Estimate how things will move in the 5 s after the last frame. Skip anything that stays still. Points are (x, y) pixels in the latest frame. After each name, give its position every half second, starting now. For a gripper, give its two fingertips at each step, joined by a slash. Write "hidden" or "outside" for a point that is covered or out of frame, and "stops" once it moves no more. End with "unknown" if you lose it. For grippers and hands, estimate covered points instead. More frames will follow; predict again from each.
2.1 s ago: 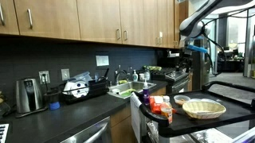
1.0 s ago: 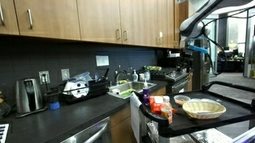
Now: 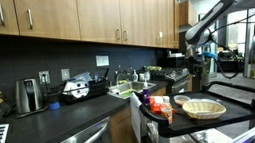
gripper: (200, 80)/(195, 81) (205, 85)/(202, 87) (201, 87)/(199, 89) (195, 87)/(194, 90) (198, 91)/(198, 94) (199, 95)/(200, 98) (199, 99)/(199, 102) (198, 102)/(199, 106) (197, 103)/(197, 107) (192, 100)/(191, 105) (192, 98)/(191, 103)

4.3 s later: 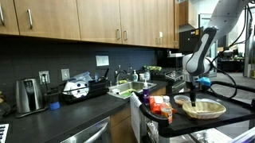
gripper: (194, 102)/(194, 106) (192, 99)/(191, 104) (191, 96)/(190, 101) (189, 92)/(187, 97) (187, 92)/(185, 96) (186, 93)/(185, 97) (182, 95)/(181, 99) (179, 97)/(179, 102) (180, 97)/(178, 103) (184, 95)/(181, 101) (189, 95)/(186, 100)

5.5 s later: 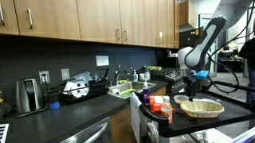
gripper: (194, 96)/(191, 101) (197, 98)/(195, 103) (198, 100)/(196, 105) (196, 100)/(194, 104) (196, 100)/(193, 104) (199, 102)/(196, 105) (201, 103)/(198, 106) (198, 101)/(196, 104) (197, 98)/(195, 101) (198, 97)/(195, 98) (195, 95)/(192, 97)

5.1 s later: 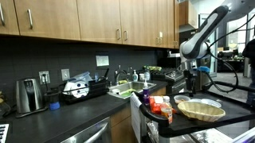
gripper: (194, 95)/(191, 97) (193, 94)/(190, 97) (195, 96)/(191, 99) (195, 96)/(191, 99) (195, 96)/(191, 99) (198, 99)/(194, 102) (201, 104)/(198, 107) (203, 106)/(200, 110) (202, 110)/(200, 115) (203, 114)/(202, 118) (202, 115)/(202, 117)

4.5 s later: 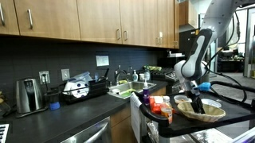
metal fork: (198, 114) (198, 114) (197, 113) (197, 111) (198, 108) (197, 104) (195, 100) (193, 97) (194, 95) (197, 94) (198, 94)
gripper: (203, 114)/(202, 118) (202, 115)/(202, 117) (202, 115)/(202, 116) (204, 114)/(203, 115) (204, 110)/(203, 110) (203, 106)/(203, 106) (200, 101)/(199, 102) (199, 99)/(198, 100) (198, 96)/(197, 96) (204, 96)/(203, 97) (205, 95)/(204, 96)

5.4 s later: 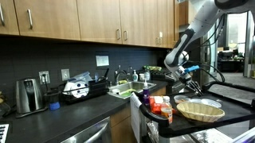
metal fork: (196, 95) (193, 98) (190, 99) stops
gripper: (202, 96)/(201, 96) (200, 98)/(199, 99) (197, 99)/(195, 100) (196, 99)/(194, 100) (194, 100)/(193, 101) (194, 99)/(191, 101) (195, 98)/(187, 101) (199, 98)/(188, 100) (205, 98)/(192, 99) (198, 103)/(184, 101) (191, 101)/(177, 98)

